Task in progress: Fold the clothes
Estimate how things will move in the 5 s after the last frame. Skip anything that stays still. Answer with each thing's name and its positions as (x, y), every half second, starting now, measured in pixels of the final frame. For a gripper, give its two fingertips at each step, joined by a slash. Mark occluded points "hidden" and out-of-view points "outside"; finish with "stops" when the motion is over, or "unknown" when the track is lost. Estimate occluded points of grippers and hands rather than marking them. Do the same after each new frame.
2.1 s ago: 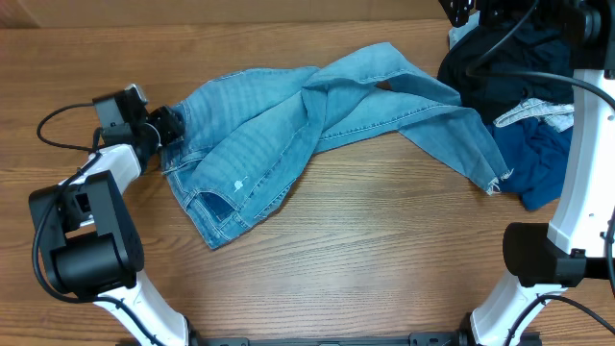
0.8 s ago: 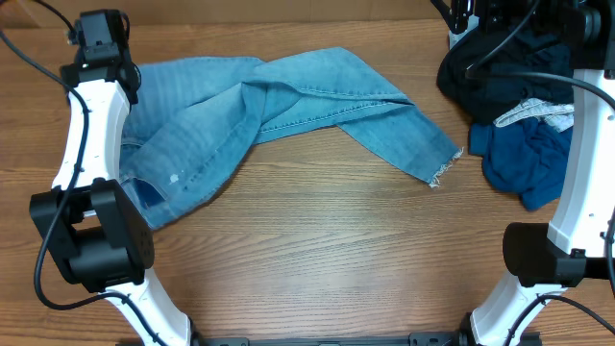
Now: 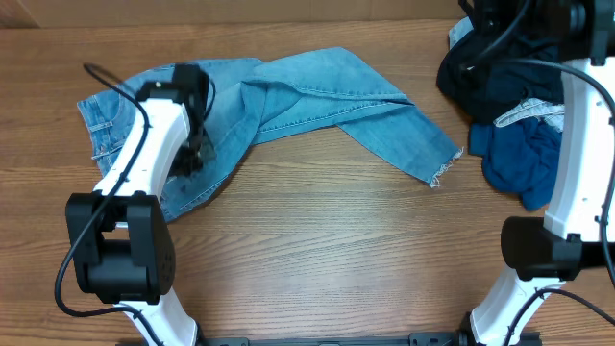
robot's left gripper: (185, 174)/(185, 174) (161, 199)/(161, 199) (151, 201)/(151, 201) (153, 208)/(154, 208) (143, 211)/(143, 210) (132, 215)/(132, 215) stops
robot's right gripper: outside (462, 5)/(462, 5) (462, 6)/(462, 6) (412, 37)/(412, 37) (366, 102)/(366, 102) (361, 98)/(384, 97) (371, 85)/(398, 104) (368, 89)/(385, 112) (380, 115)/(380, 115) (408, 91)/(408, 91) (368, 105)/(369, 105)

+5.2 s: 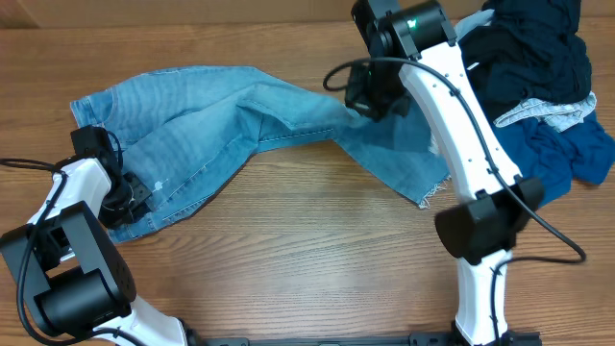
blue jeans with frayed hems: (243, 136) (248, 149) (257, 157) (268, 163) (274, 166) (274, 166) (274, 166) (274, 166) (274, 166) (271, 160) (269, 154)
robot's left gripper: (131, 214)/(131, 214) (131, 214)/(132, 214) (133, 228)/(134, 228) (121, 234)/(121, 234) (118, 233)/(118, 233) (121, 230)/(121, 230) stops
robot's right gripper: (364, 118)/(365, 118) (398, 191)/(398, 191) (432, 232)/(432, 232) (484, 202)/(485, 202) (459, 150)/(496, 175) (410, 126)/(453, 131) (440, 149)/(480, 154) (436, 165)/(467, 167) (448, 168)/(448, 168) (482, 86)/(483, 86) (471, 14)/(504, 14)

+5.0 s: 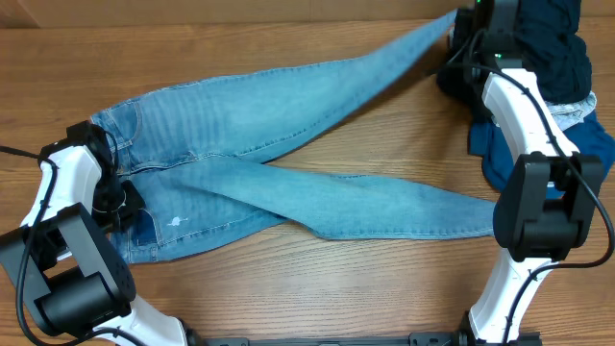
blue jeans with frayed hems: (269, 154) (273, 151) (273, 151) (273, 151) (273, 151) (264, 149) (241, 154) (233, 158) (237, 158) stops
black and navy garment heap: (519, 58) (519, 58) (519, 58) (519, 58) (519, 58) (519, 58) (519, 58) (519, 58) (519, 58) (537, 61) (567, 66)
royal blue garment: (541, 158) (541, 158) (541, 158) (541, 158) (541, 158) (541, 158) (541, 158) (541, 158) (541, 158) (557, 162) (584, 169)
pale denim garment: (524, 82) (524, 82) (524, 82) (524, 82) (524, 82) (524, 82) (524, 82) (524, 82) (524, 82) (536, 81) (555, 81)
robot's left gripper: (123, 230)/(123, 230) (123, 233)/(123, 233) (114, 225)/(114, 225) (113, 140)/(113, 140) (150, 158)/(150, 158) (130, 152)/(130, 152) (102, 165)/(102, 165) (94, 172)/(94, 172) (140, 118)/(140, 118) (167, 105)/(167, 105) (214, 107)/(214, 107)
robot's right gripper: (471, 14)/(504, 14) (434, 96)/(476, 97) (442, 102)/(442, 102) (441, 102)/(441, 102) (439, 109)/(439, 109) (439, 115)/(439, 115) (436, 116)/(437, 116) (418, 111)/(418, 111) (469, 77)/(469, 77) (451, 67)/(451, 67) (525, 100)/(525, 100)

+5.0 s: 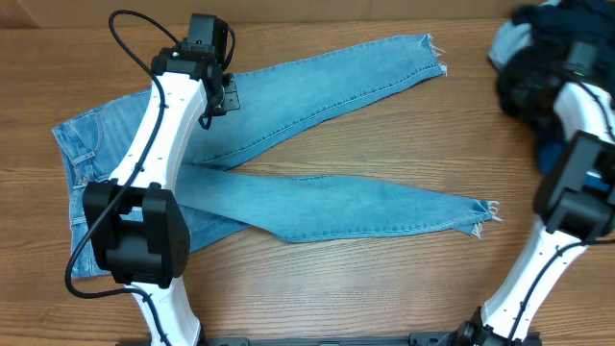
blue jeans with frayed hems: (238, 158) (238, 158) (238, 158) (238, 158) (238, 158) (238, 158) (238, 158) (239, 155) (245, 146) (246, 153) (246, 153)
black and navy garment heap: (567, 66) (580, 74) stops
royal blue garment: (584, 169) (600, 176) stops
pale denim garment: (555, 81) (569, 85) stops
robot's left gripper: (214, 107)/(214, 107) (213, 117)/(213, 117) (220, 122)/(220, 122) (224, 103)/(224, 103) (226, 99)/(227, 99) (226, 99)/(227, 99) (226, 99)/(227, 99) (226, 100)/(227, 99) (225, 101)/(227, 101) (225, 101)/(228, 101) (228, 130)/(229, 130)
robot's right gripper: (525, 100)/(525, 100) (525, 74)/(525, 74) (489, 90)/(489, 90) (486, 188)/(486, 188) (475, 218)/(491, 243) (479, 205)/(488, 224) (477, 212)/(484, 226) (483, 205)/(483, 205) (512, 93)/(512, 93) (506, 151)/(529, 181) (505, 142)/(530, 177)

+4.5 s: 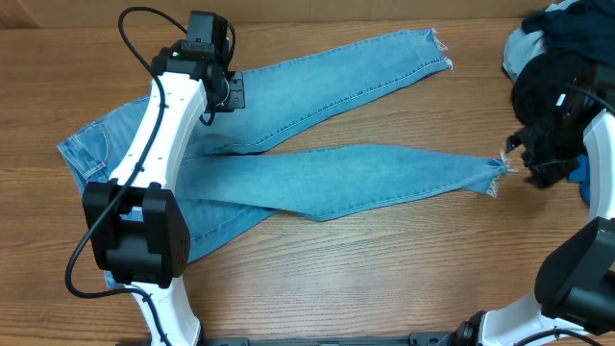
blue jeans with frayed hems: (246, 153) (246, 153) (246, 153) (246, 153) (246, 153) (248, 154) (257, 159) (257, 159) (257, 159) (257, 159) (260, 147)
robot's left gripper: (225, 101)/(228, 101) (228, 130)/(229, 130) (206, 142)/(206, 142) (181, 155)/(181, 155) (169, 154)/(169, 154) (168, 144)/(168, 144) (177, 151)/(178, 151) (166, 156)/(166, 156) (151, 144)/(151, 144) (152, 137)/(152, 137) (157, 111)/(157, 111)
robot's right gripper: (506, 151)/(529, 181) (505, 142)/(530, 177) (517, 114)/(517, 114) (424, 67)/(424, 67) (423, 49)/(423, 50) (432, 78)/(432, 78) (490, 112)/(490, 112) (479, 94)/(479, 94) (444, 66)/(444, 66) (435, 90)/(435, 90) (446, 104)/(446, 104)

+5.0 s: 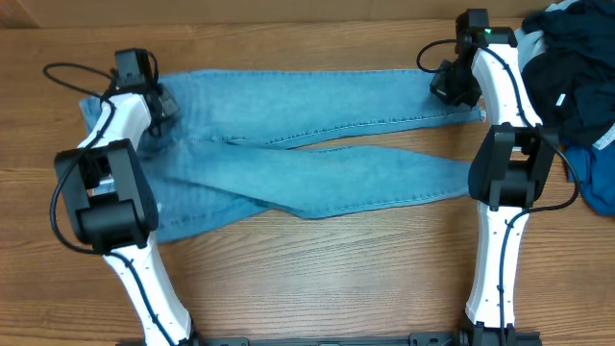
blue jeans with frayed hems: (260, 147) (266, 140) (266, 140) (266, 140) (266, 140) (266, 140) (266, 140) (267, 139) (269, 134) stops
robot's left gripper: (157, 111)/(157, 111) (159, 104)/(159, 104) (127, 31)/(127, 31) (147, 25)/(147, 25) (151, 18)/(152, 18) (161, 20)/(162, 20) (162, 21)/(162, 21) (162, 24)/(163, 24) (164, 35)/(165, 34) (177, 62)/(177, 62) (186, 69)/(187, 69)
robot's right gripper: (446, 104)/(446, 104) (461, 106)/(461, 106) (509, 57)/(509, 57) (516, 158)/(516, 158) (487, 181)/(503, 206) (478, 185)/(489, 204) (484, 185)/(486, 187) (491, 182)/(491, 182) (524, 116)/(524, 116) (518, 100)/(518, 100) (534, 97)/(534, 97)

